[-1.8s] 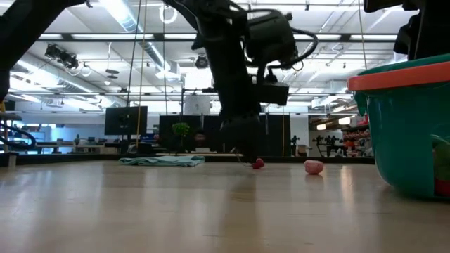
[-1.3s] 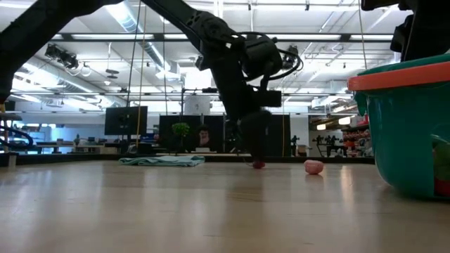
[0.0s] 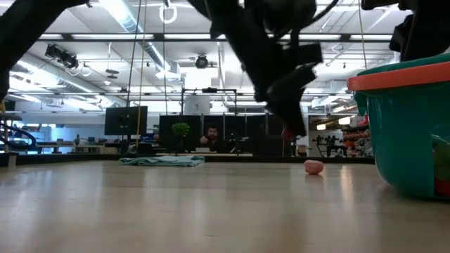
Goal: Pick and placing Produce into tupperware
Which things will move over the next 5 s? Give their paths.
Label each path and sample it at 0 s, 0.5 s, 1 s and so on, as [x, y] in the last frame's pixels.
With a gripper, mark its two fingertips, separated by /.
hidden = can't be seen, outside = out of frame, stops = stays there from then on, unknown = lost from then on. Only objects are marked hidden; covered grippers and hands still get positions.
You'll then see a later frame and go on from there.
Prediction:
pink produce piece: [314, 167] [314, 167] [314, 167] [314, 167] [314, 167] [314, 167] [316, 167] [325, 167] [337, 127] [349, 70] hidden
robot's left gripper: [304, 138]/[305, 138] [403, 26]/[404, 26] outside [410, 34]/[437, 30] [262, 10]/[266, 19] [205, 32]/[207, 31] [206, 42]/[206, 40] stops
robot's right gripper: [409, 65]/[402, 79] outside outside outside [361, 76]/[367, 79] [305, 96]/[310, 105] [312, 164]/[318, 167] [315, 165]/[320, 167] [316, 146]/[317, 146] [399, 49]/[399, 50] [447, 103]/[439, 108]

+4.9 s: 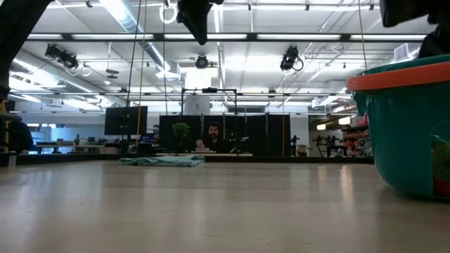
robot's left gripper: [204, 44]/[206, 42] [208, 42]/[211, 40] [188, 15]/[190, 12] outside [138, 7]/outside [137, 33]/[133, 24] [137, 33]/[134, 24] [142, 48]/[140, 40] [139, 36]/[137, 28] [125, 29]/[122, 20] [124, 31]/[120, 23]
robot's right gripper: outside/[448, 95] [419, 65]/[411, 77] outside/[410, 2] outside outside outside [373, 12]/[357, 27] [362, 31]/[349, 44] [365, 29]/[352, 42] [378, 23]/[363, 37] [375, 32]/[361, 45]

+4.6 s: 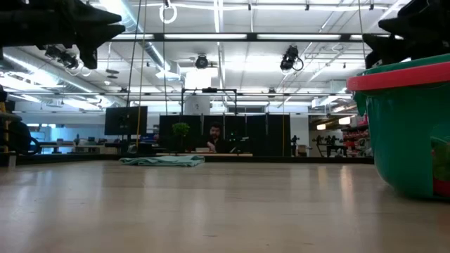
robot's left gripper: [124, 27]/[121, 18] [124, 33]/[121, 25] [124, 46]/[120, 37] [121, 83]/[117, 77] stops
robot's right gripper: [378, 24]/[363, 37] [375, 35]/[361, 47] [372, 51]/[359, 63] [368, 65]/[356, 76] [368, 69]/[356, 80] stops

